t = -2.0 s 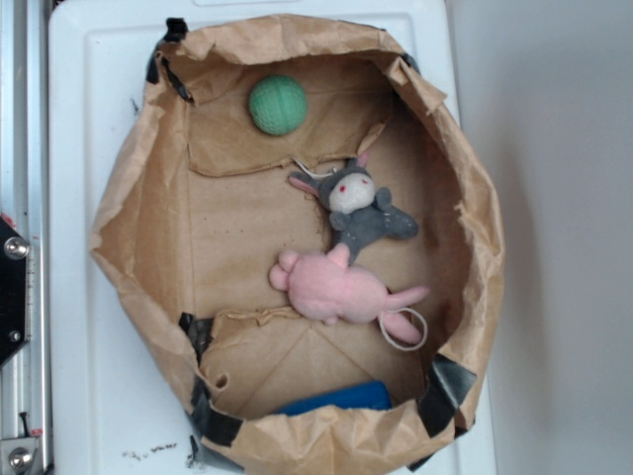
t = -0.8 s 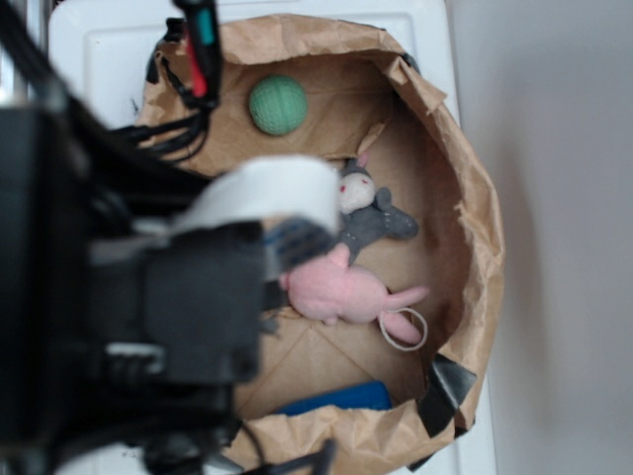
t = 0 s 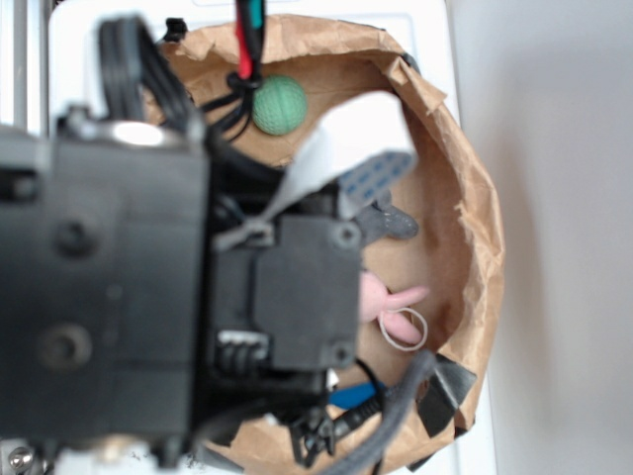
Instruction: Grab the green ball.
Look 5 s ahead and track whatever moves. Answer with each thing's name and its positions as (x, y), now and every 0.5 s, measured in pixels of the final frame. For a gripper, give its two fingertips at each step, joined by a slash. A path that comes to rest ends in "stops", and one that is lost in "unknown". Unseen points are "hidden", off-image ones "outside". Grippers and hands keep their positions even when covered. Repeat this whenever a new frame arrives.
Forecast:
robot's right gripper: (261, 217)/(345, 340) (268, 220)/(367, 314) (268, 211)/(371, 273) (272, 184)/(357, 237) (282, 125)/(370, 170) (305, 98)/(398, 130) (313, 98)/(407, 125) (324, 70)/(417, 93) (254, 84)/(344, 113) (266, 82)/(354, 105) (290, 68)/(374, 91)

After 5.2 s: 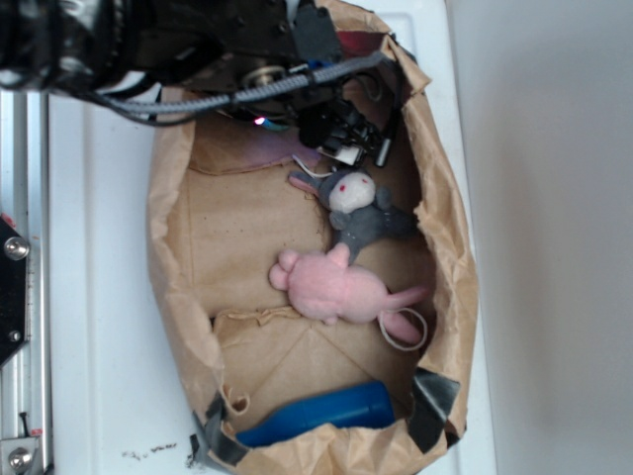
green ball: (278, 104) hidden hidden hidden (300, 111) hidden hidden hidden hidden (254, 99) (267, 101)
robot's right gripper: (278, 63)/(360, 89) (244, 46)/(329, 78) (272, 79)/(353, 105) (289, 92)/(358, 110) (310, 110)/(358, 127) (342, 140)/(370, 152) (343, 112)/(392, 134) (315, 76)/(400, 112) (291, 64)/(377, 83) (277, 46)/(365, 69) (263, 28)/(352, 52)

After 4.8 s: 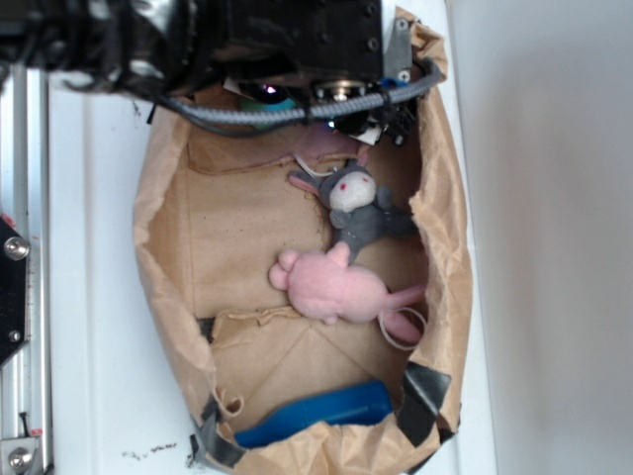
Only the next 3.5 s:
robot's right gripper: (269, 32)/(358, 56) (249, 35)/(336, 55) (254, 51)/(334, 69) (269, 67)/(324, 77) (281, 99)/(329, 111) (303, 153)/(353, 172) (313, 189)/(360, 231) (353, 154)/(378, 221)

